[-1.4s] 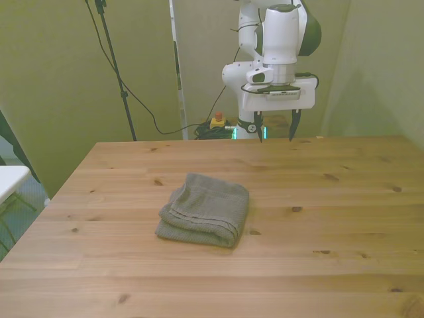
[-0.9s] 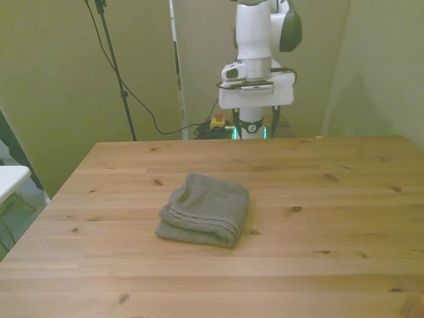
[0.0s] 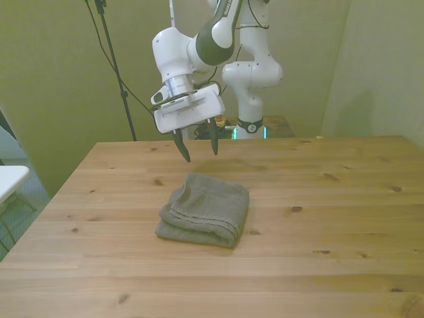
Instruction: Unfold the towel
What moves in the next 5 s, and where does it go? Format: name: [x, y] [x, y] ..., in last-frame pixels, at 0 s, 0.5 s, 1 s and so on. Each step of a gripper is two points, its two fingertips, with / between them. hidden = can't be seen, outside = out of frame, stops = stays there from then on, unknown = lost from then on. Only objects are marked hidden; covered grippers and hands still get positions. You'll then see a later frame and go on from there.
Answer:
grey towel: [205, 211] [205, 211] [205, 211] [205, 212] [205, 213] [205, 213] [205, 212] [211, 211] [226, 211] [242, 211] [249, 212]
gripper: [190, 160]/[214, 153] [170, 162]/[192, 157] [169, 170]/[192, 165] [181, 182]/[206, 178] [183, 186]/[209, 183] [188, 185]/[204, 183] [192, 183]/[197, 182] [211, 173]/[211, 173] [267, 167]/[267, 167] [300, 165]/[300, 165] [303, 167]/[303, 167]

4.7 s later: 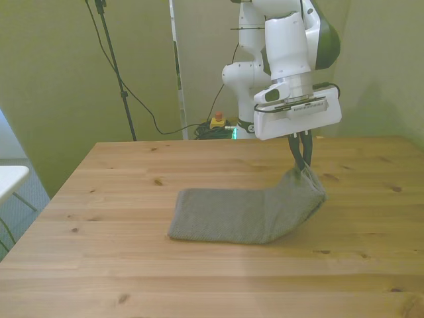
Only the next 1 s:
grey towel: [247, 211] [250, 213] [256, 218]
gripper: [304, 167]/[304, 167] [301, 166]/[305, 165] [277, 149]/[292, 148]

